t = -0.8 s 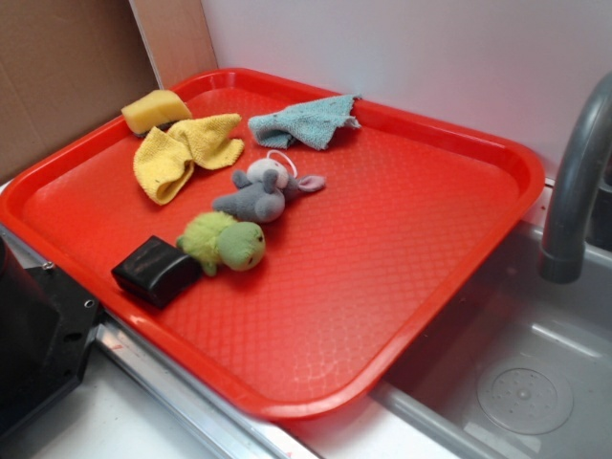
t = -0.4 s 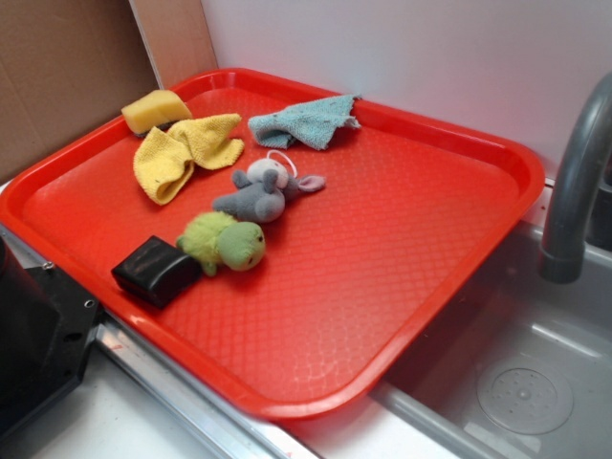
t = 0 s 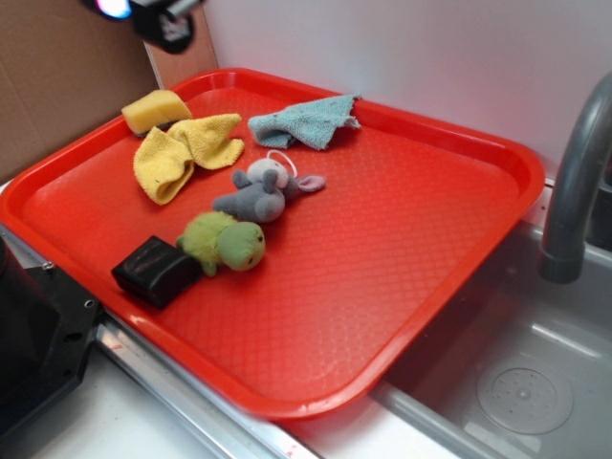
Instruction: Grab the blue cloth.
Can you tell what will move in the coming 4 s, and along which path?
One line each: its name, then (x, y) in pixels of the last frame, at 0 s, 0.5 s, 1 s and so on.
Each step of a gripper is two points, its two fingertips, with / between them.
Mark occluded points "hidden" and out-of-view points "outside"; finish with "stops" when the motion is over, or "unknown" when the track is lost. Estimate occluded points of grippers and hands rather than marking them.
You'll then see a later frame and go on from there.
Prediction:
blue cloth: (305, 121) (305, 121) (305, 121) (304, 122) (304, 122) (308, 121) (312, 115) (274, 121) (183, 92)
black robot gripper: (115, 19)/(177, 50) (198, 89)/(245, 117) (242, 121)/(285, 152) (255, 133)/(292, 166) (247, 127)/(279, 156) (252, 125)/(280, 153) (279, 126)/(302, 150) (252, 137)/(267, 154) (163, 111)/(174, 124)

